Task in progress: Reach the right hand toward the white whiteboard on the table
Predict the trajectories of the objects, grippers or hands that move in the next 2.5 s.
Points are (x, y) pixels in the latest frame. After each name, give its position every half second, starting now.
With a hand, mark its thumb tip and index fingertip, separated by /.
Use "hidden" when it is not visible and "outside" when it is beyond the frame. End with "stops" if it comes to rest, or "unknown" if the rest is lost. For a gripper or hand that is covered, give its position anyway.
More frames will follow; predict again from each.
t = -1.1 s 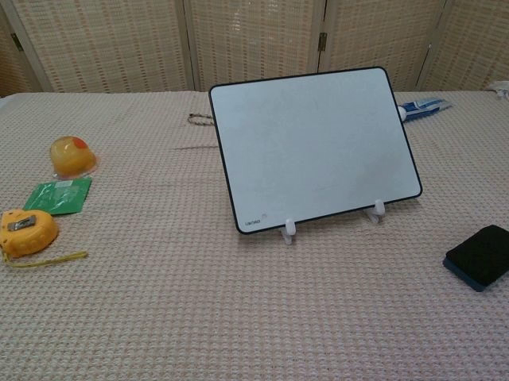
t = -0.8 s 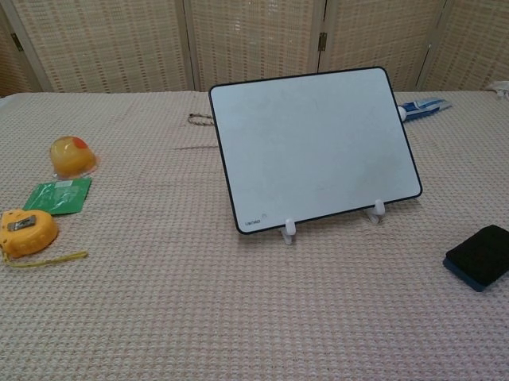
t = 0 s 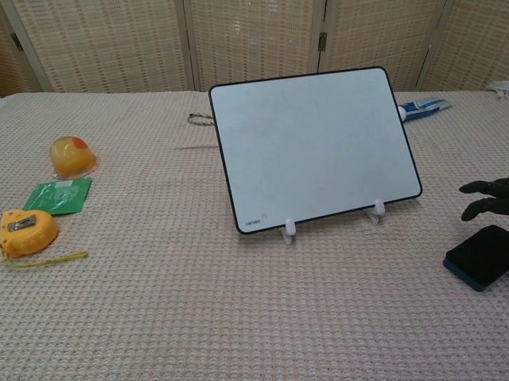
black and blue whiteboard eraser: (484, 257) (484, 257) (481, 243) (406, 165) (361, 129) (346, 124)
five-fingered robot hand: (507, 268)/(464, 218) (506, 278)/(460, 238) (502, 260)/(462, 230) (414, 185)/(389, 150) (364, 150)/(347, 115) (359, 150)/(336, 82)

